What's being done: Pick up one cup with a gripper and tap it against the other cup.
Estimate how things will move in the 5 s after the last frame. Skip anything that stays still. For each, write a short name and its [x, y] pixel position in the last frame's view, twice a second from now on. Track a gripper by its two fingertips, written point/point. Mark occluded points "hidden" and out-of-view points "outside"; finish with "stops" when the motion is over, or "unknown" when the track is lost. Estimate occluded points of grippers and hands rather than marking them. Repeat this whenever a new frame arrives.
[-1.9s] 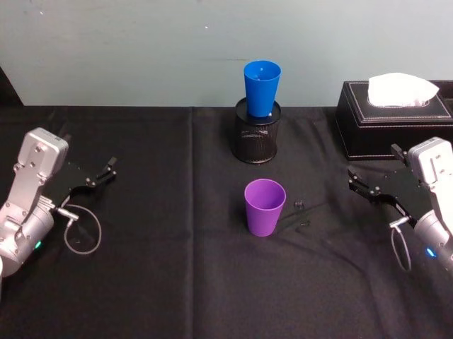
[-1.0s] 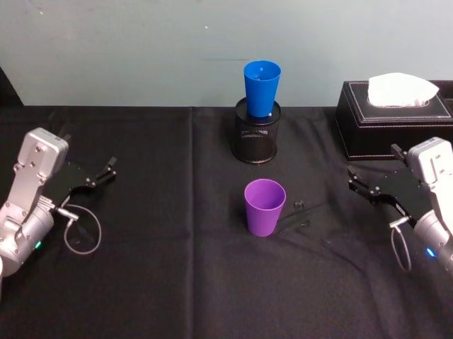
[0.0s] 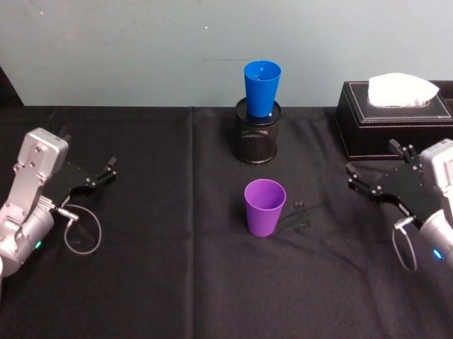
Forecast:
purple plastic cup: [264, 207] [264, 207] [261, 206] [261, 206] [261, 206] [261, 206] [263, 204] [267, 194] [275, 171] [278, 161] [276, 159]
right gripper: [348, 166]/[391, 142] [296, 232]/[328, 196] [263, 227]/[290, 194] [256, 221]/[283, 190] [249, 215]/[276, 186] [242, 210]/[269, 182] [244, 208]/[270, 182] [248, 198]/[274, 172] [255, 174]/[282, 148] [257, 163]/[284, 137] [255, 161]/[282, 135]

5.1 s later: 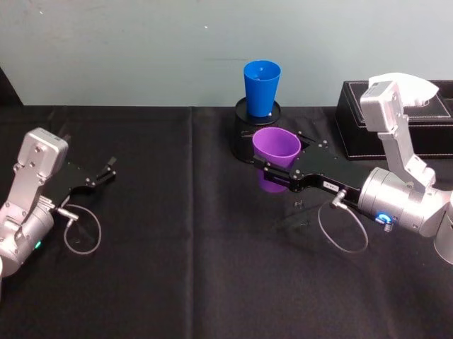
purple plastic cup: [275, 159] [275, 159] [275, 159] [275, 159] [275, 159] [275, 159] [273, 159] [272, 158] [268, 152] [266, 134] [266, 119]
right gripper: [255, 160]/[282, 135] [255, 160]/[282, 135] [255, 160]/[282, 135] [255, 160]/[282, 135] [255, 160]/[282, 135] [254, 160]/[281, 135] [252, 161]/[279, 135] [251, 160]/[278, 134] [247, 154]/[274, 129] [246, 133]/[273, 112] [246, 116]/[275, 97]

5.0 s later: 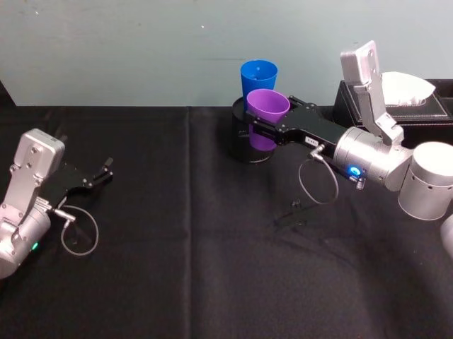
purple plastic cup: [266, 119] [266, 113] [265, 106] [265, 99] [266, 95] stops
right gripper: [246, 116]/[275, 97] [246, 111]/[275, 92] [246, 104]/[274, 85] [246, 96]/[274, 78] [247, 91]/[275, 73] stops

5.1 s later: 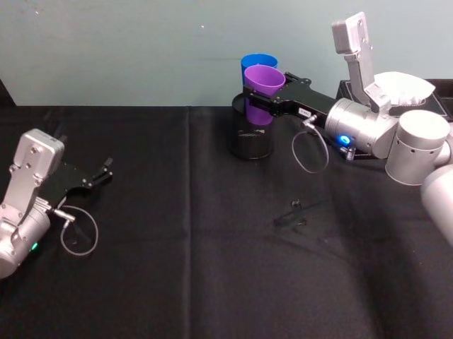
purple plastic cup: [263, 94] [263, 94] [263, 94] [258, 95] [254, 111] [256, 146] [254, 181] [255, 195] [255, 198] [256, 202] [256, 205]
right gripper: [243, 90]/[272, 73] [243, 90]/[272, 73] [243, 90]/[272, 73] [238, 92]/[267, 73] [234, 109]/[263, 87] [237, 147]/[265, 121] [235, 183]/[262, 157] [236, 197]/[262, 172] [237, 200]/[263, 176] [237, 204]/[263, 179] [237, 207]/[263, 182]

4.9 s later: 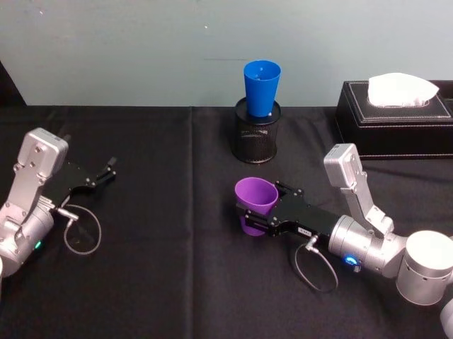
right gripper: [237, 207]/[263, 182] [237, 207]/[263, 182] [235, 210]/[264, 179] [238, 206]/[268, 176] [261, 188]/[296, 164] [285, 171]/[325, 153] [299, 161]/[343, 146] stops

